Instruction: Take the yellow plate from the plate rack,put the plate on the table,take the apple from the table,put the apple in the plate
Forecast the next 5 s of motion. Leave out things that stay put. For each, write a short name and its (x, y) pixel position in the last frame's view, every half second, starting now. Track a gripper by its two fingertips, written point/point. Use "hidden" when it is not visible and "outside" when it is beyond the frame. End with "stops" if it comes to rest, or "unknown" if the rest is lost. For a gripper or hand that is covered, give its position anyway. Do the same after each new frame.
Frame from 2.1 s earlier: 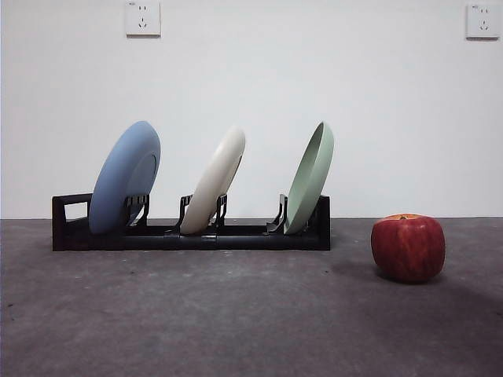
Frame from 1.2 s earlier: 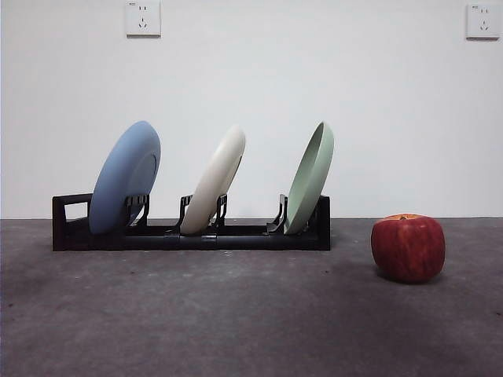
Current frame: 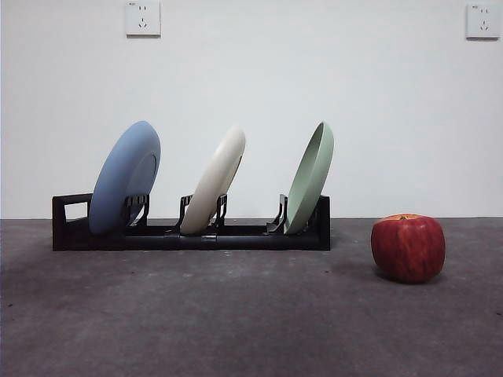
pale yellow plate: (213, 180) (213, 180) (213, 180) (213, 180) (213, 180) (215, 177) (217, 169) (215, 78) (176, 42) (208, 180) (224, 262)
left gripper: outside outside outside (211, 130)/(255, 119) (217, 149)/(249, 143) (230, 151)/(241, 150) (233, 135)/(239, 137) (225, 31)/(231, 32) outside (226, 206)/(229, 221) (239, 269)/(237, 293)

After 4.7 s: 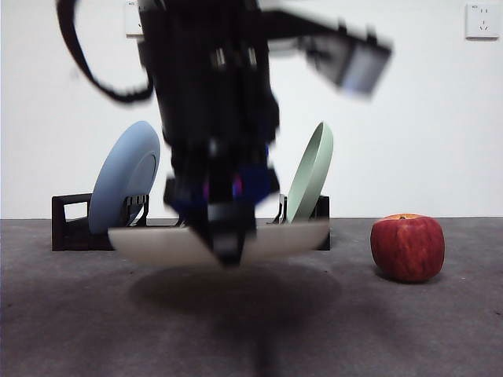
pale yellow plate: (219, 243) (227, 274) (230, 287) stops
red apple: (408, 248) (408, 248) (408, 248) (408, 248) (408, 248) (408, 248) (408, 248) (409, 244) (307, 183) (247, 208) (241, 252)
left gripper: (227, 247)/(229, 264) (246, 283)/(241, 311) (263, 295)/(243, 347) outside outside outside outside outside outside outside outside
right gripper: outside outside outside outside outside (384, 187)/(454, 197) (368, 233)/(443, 235) (374, 239)/(441, 233) (275, 172)/(339, 176) (213, 200)/(280, 198) (205, 247)/(274, 236)

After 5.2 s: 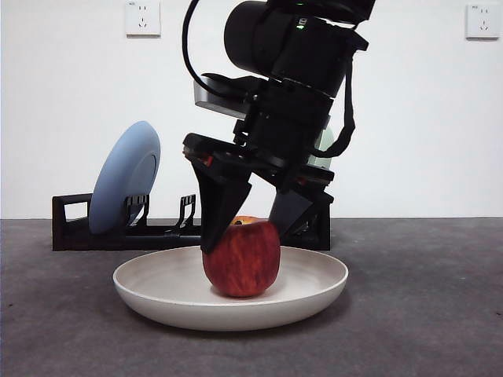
right gripper: (204, 252)/(273, 240) (194, 256)/(272, 253) (198, 211)/(279, 220) (267, 75)/(337, 110) outside outside outside outside outside outside outside

